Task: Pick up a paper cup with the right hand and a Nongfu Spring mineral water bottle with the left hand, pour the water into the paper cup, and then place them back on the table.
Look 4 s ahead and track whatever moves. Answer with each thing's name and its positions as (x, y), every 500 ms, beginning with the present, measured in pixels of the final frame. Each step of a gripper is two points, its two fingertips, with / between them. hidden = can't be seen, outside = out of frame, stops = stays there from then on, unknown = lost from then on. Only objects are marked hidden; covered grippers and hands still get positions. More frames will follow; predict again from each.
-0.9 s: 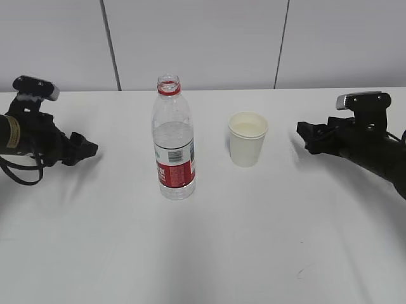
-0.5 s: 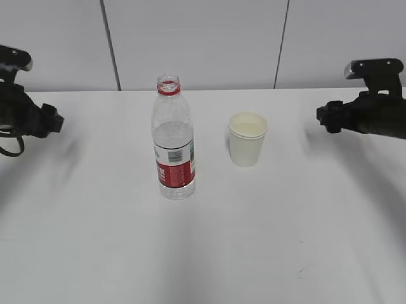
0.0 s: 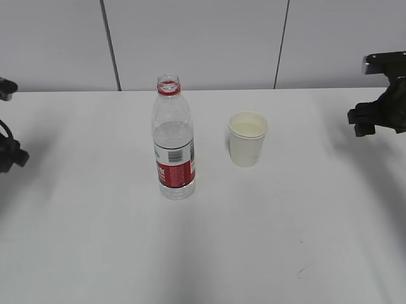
robot's left gripper: outside/(3, 162) outside/(15, 147) outside outside outside outside outside outside outside
robot's right gripper: (361, 132)/(395, 128) (351, 139)/(383, 136) (371, 100)/outside (400, 104)/outside outside outside outside outside outside

